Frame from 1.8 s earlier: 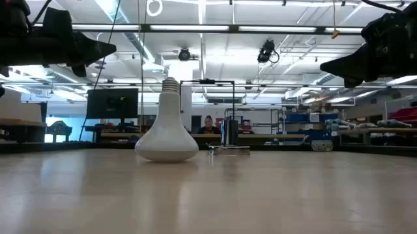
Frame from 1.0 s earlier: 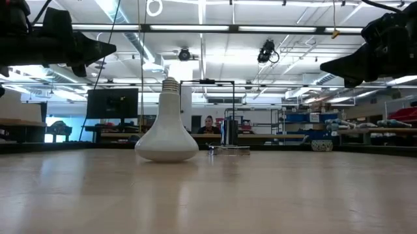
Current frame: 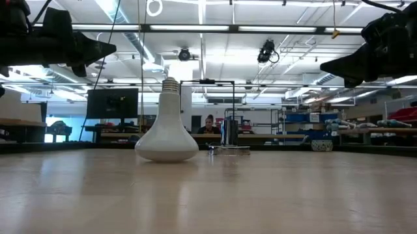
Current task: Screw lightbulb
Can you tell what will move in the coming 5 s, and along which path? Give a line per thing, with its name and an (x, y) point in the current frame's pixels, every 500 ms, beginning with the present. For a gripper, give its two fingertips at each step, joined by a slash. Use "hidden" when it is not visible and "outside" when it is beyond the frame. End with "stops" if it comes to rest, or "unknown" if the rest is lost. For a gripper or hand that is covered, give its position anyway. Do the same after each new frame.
robot's left gripper: (117, 49)/(117, 49) (117, 49)/(117, 49) (117, 49)/(117, 49) (117, 49)/(117, 48) (116, 48)/(116, 47) (116, 47)/(116, 47) (116, 47)/(116, 47) (117, 47)/(117, 46) (119, 52)/(117, 45) (123, 60)/(120, 53) (124, 68)/(119, 62)
robot's right gripper: (321, 67)/(320, 68) (321, 66)/(320, 67) (321, 42)/(321, 43) (311, 46)/(310, 48) (293, 56)/(292, 61) (256, 32)/(255, 40) (224, 45)/(225, 53) (204, 49)/(206, 59) (190, 37)/(193, 56) (176, 40)/(182, 58) (188, 63)/(192, 77)

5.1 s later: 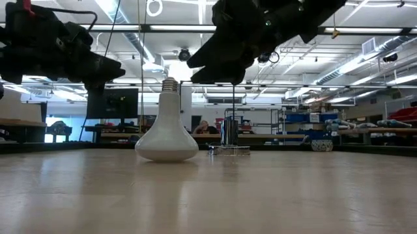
white lightbulb: (167, 125) (167, 125) (167, 125) (163, 96) (169, 7) (179, 1) hidden hidden (177, 2) (175, 3) (186, 1)
robot's left gripper: (124, 73)/(120, 67) (124, 77)/(116, 69) (133, 90)/(127, 84) (139, 86)/(134, 80) (157, 51)/(154, 45) (207, 30)/(206, 24) (194, 2)/outside (189, 2)/outside (187, 10)/(185, 2) (187, 11)/(184, 1) outside
robot's right gripper: (189, 66)/(193, 81) (176, 105)/(182, 114) (161, 102)/(169, 111) (160, 75)/(164, 82) outside outside outside outside outside/(184, 10) (181, 7)/(185, 18) outside/(187, 7)

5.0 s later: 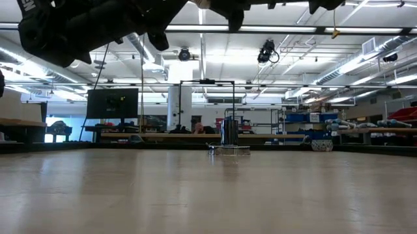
white lightbulb: (186, 1) (189, 1) (191, 1) (192, 1) (192, 1) (192, 2) (196, 4) (200, 8) (207, 18) (216, 28) (226, 43)
robot's left gripper: outside outside outside outside (190, 1)/outside outside outside (214, 8)/outside (222, 12)/outside (222, 15)/(222, 4) (235, 60)/(237, 54)
robot's right gripper: outside/(187, 7) outside/(188, 9) outside/(188, 7) outside/(188, 7) outside/(188, 9) outside/(187, 11) (187, 1)/(189, 14) (188, 15)/(192, 27) (194, 23)/(198, 36) (229, 12)/(232, 25) (245, 1)/(247, 11)

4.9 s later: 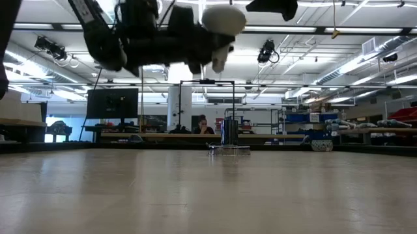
white lightbulb: (223, 36) (241, 71) (237, 86) (237, 89) (237, 91) (237, 98) (237, 98) (237, 98) (238, 97) (237, 97) (243, 96)
chrome lamp socket: (229, 139) (229, 139) (229, 139) (229, 139) (229, 139) (231, 139) (231, 139) (233, 139) (235, 139) (240, 139) (250, 139)
robot's left gripper: (233, 49)/(235, 42) (248, 80)/(252, 77) (243, 93)/(248, 91) (242, 99)/(247, 97) (242, 99)/(248, 98) (243, 104)/(248, 102) (243, 104)/(249, 102) (244, 104)/(249, 103) (246, 104)/(251, 101) (244, 110)/(251, 107) (241, 109)/(247, 106)
robot's right gripper: outside/(247, 10) (229, 31)/(230, 32) (228, 50)/(229, 50) (228, 62)/(229, 63) (230, 68)/(230, 68) (231, 69)/(231, 69) (229, 71)/(229, 71) (228, 75)/(229, 75) (228, 76)/(228, 76) (225, 80)/(226, 80) (228, 78)/(228, 78)

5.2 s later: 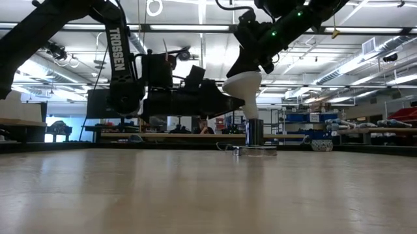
white lightbulb: (245, 96) (260, 97) (267, 98) (265, 105) (263, 113) (262, 115) (268, 123) (270, 126) stops
chrome lamp socket: (255, 139) (274, 139) (277, 139) (279, 139) (281, 139) (282, 139) hidden hidden hidden (235, 139) (235, 139)
robot's left gripper: (239, 106)/(244, 102) (237, 98)/(242, 93) (246, 91)/(251, 85) (247, 92)/(252, 87) (248, 91)/(252, 85) (231, 76)/(231, 72) (212, 83)/(212, 83) (205, 95)/(205, 94) (202, 100)/(202, 100) (201, 104)/(201, 104) (201, 108)/(201, 108)
robot's right gripper: (229, 80)/(230, 80) (240, 80)/(240, 80) (241, 82)/(242, 82) (247, 69)/(247, 69) (272, 67)/(274, 68) (289, 106)/(289, 106) (291, 123)/(291, 123) (276, 115)/(276, 115) (284, 122)/(284, 122) (247, 128)/(247, 128) (248, 85)/(249, 88)

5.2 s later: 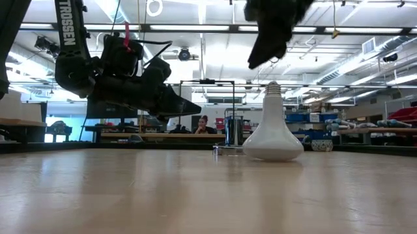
white lightbulb: (273, 126) (272, 126) (272, 126) (272, 126) (274, 126) (280, 125) (291, 126) (297, 133) (259, 133) stops
robot's left gripper: (200, 110)/(200, 110) (200, 113)/(200, 113) (200, 113)/(200, 113) (199, 114)/(199, 114) (199, 114)/(199, 114) (198, 117)/(198, 117) stops
robot's right gripper: (250, 62)/(251, 68) (266, 65)/(259, 72) (269, 77)/(262, 85) (277, 91)/(266, 99) (264, 85)/(258, 91) (279, 94)/(278, 94) (296, 92)/(296, 92) (321, 115)/(320, 115) (300, 122)/(300, 122) (294, 114)/(289, 115) (276, 109)/(269, 116)

